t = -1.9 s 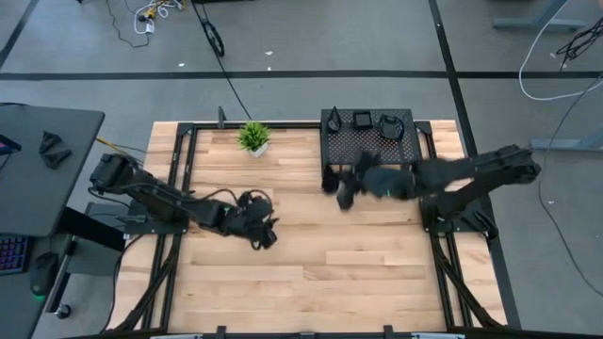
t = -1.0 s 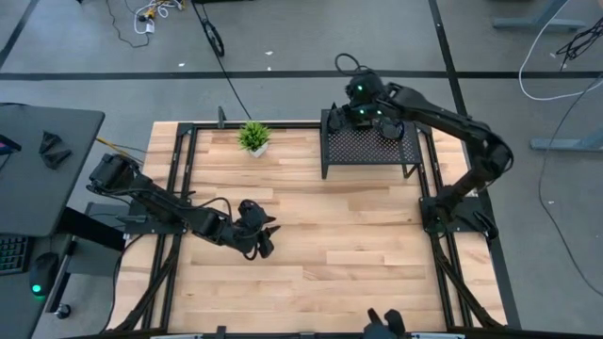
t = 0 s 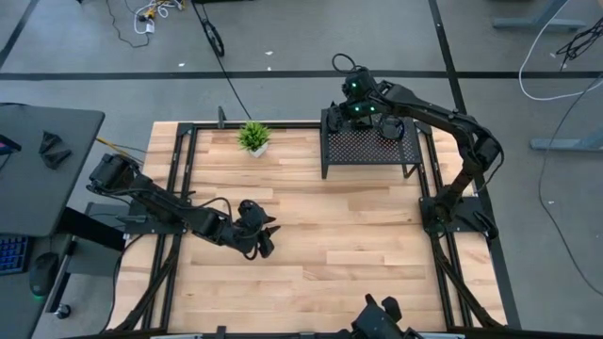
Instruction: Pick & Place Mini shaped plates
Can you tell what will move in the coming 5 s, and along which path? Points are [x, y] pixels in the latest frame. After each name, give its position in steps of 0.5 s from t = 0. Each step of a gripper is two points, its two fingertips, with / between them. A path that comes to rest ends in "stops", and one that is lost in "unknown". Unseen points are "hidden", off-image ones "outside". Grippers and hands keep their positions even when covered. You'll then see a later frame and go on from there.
robot's left gripper: [275, 219]/[279, 226] [275, 219]/[279, 226] [275, 219]/[279, 226] [275, 219]/[279, 226] [275, 219]/[279, 226] [276, 220]/[279, 227] [275, 224]/[279, 231] [275, 221]/[279, 228] [275, 218]/[280, 225] [271, 212]/[275, 220] [234, 184]/[238, 192]
robot's right gripper: [336, 113]/[337, 113] [336, 115]/[340, 114] [337, 113]/[342, 112] [342, 117]/[343, 117] [343, 124]/[343, 124] [349, 120]/[349, 120] [354, 209]/[354, 209] [378, 210]/[378, 210] [385, 195]/[385, 194] [376, 192]/[376, 192] [375, 188]/[375, 187]

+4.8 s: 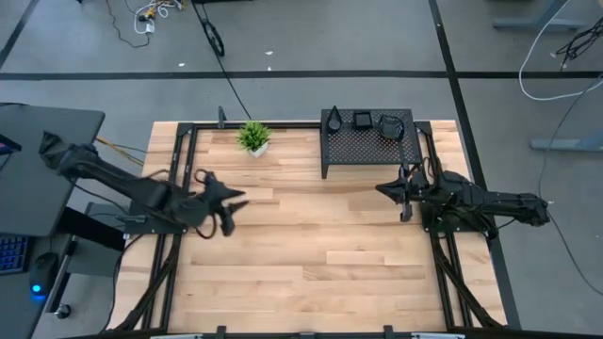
robot's left gripper: [247, 194]/[250, 203] [228, 190]/[230, 197] [229, 196]/[229, 196] [236, 197]/[236, 198] stops

